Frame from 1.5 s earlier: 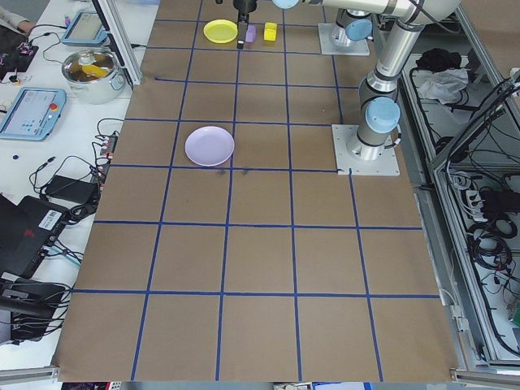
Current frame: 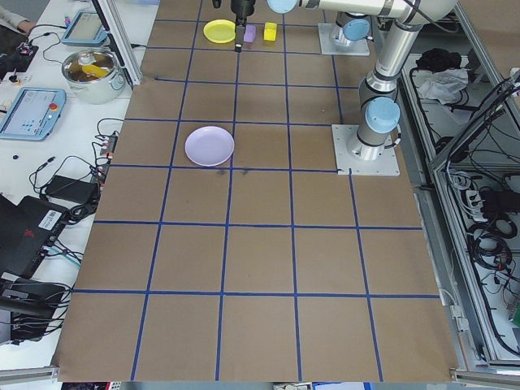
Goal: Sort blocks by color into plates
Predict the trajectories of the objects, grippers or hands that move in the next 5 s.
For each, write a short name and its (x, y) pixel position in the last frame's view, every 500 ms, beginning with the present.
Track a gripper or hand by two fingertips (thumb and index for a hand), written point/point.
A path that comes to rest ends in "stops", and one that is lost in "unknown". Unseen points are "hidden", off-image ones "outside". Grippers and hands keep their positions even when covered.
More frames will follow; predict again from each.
yellow block: (271, 32) (271, 32) (271, 32) (270, 32) (270, 32) (254, 28) (234, 24) (226, 24) (224, 25) stops
right gripper: outside outside (272, 35)/(269, 28) (272, 35)/(269, 29) (271, 35)/(269, 29) (255, 31)/(253, 25) (236, 26)/(234, 21) (228, 24)/(226, 18) (228, 24)/(225, 18) (228, 24)/(225, 18) (244, 37)/(244, 30)

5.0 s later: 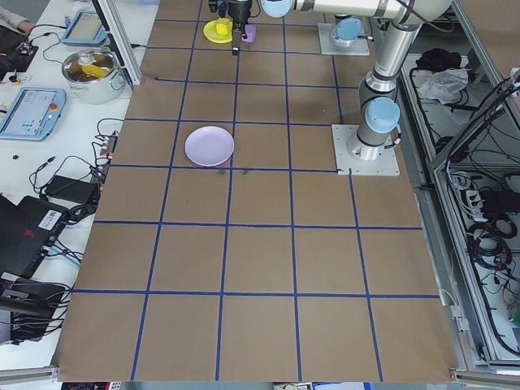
purple block: (249, 33) (252, 45) (255, 58) (258, 70) (257, 80) (257, 91) (257, 95) stops
left gripper: (235, 54)/(236, 48) (235, 54)/(236, 48) (235, 54)/(236, 48) (235, 55)/(236, 48) (234, 57)/(235, 50) (233, 59)/(234, 51) (237, 64)/(239, 56) (245, 73)/(245, 65) (249, 86)/(250, 78) (253, 94)/(253, 86) (255, 99)/(255, 91)
right gripper: (245, 38)/(245, 31) (250, 51)/(249, 43) (254, 63)/(253, 56) (257, 75)/(257, 67) (252, 73)/(251, 65) (246, 71)/(246, 63) outside outside outside outside outside

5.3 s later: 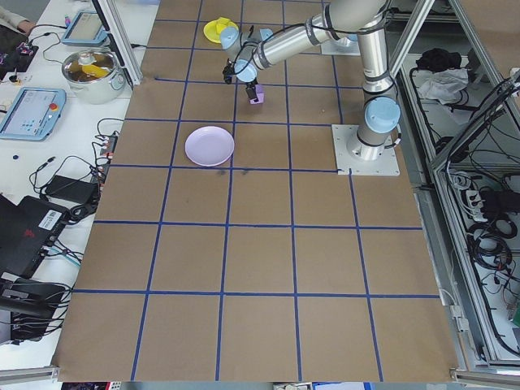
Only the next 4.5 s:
purple block: (257, 95) (249, 92) (239, 94) (223, 111) (207, 128) (203, 135) (202, 140) stops
left gripper: (256, 101)/(255, 93) (248, 96)/(248, 88) (237, 97)/(238, 90) (220, 115)/(222, 107) (203, 132)/(207, 124) (202, 125)/(205, 118) (205, 113)/(206, 105) (211, 98)/(211, 90) (223, 77)/(224, 70) (236, 56)/(237, 49)
person's hand: (28, 32)/(34, 28) outside outside outside outside outside outside (14, 22)/(20, 20) (21, 27)/(26, 24) (28, 31)/(33, 28)

